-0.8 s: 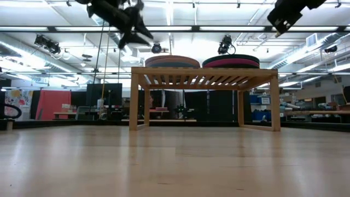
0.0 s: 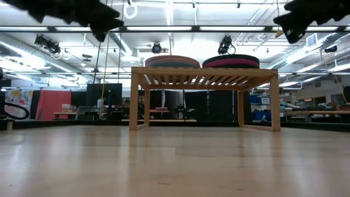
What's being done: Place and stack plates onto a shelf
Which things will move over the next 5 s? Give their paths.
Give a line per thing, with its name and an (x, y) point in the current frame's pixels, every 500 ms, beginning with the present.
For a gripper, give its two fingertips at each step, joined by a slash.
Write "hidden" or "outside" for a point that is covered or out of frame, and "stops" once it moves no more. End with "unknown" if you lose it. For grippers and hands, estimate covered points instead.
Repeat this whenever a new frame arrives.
robot's left gripper: (125, 22)/(121, 14) (104, 37)/(98, 30) (99, 43)/(91, 36) (96, 63)/(89, 57) (94, 82)/(89, 77) (101, 81)/(99, 78) (99, 70)/(95, 66) (93, 43)/(88, 38) (91, 35)/(85, 29) stops
robot's right gripper: (283, 9)/(274, 20) (286, 20)/(277, 30) (291, 26)/(281, 35) (286, 48)/(278, 54) stops

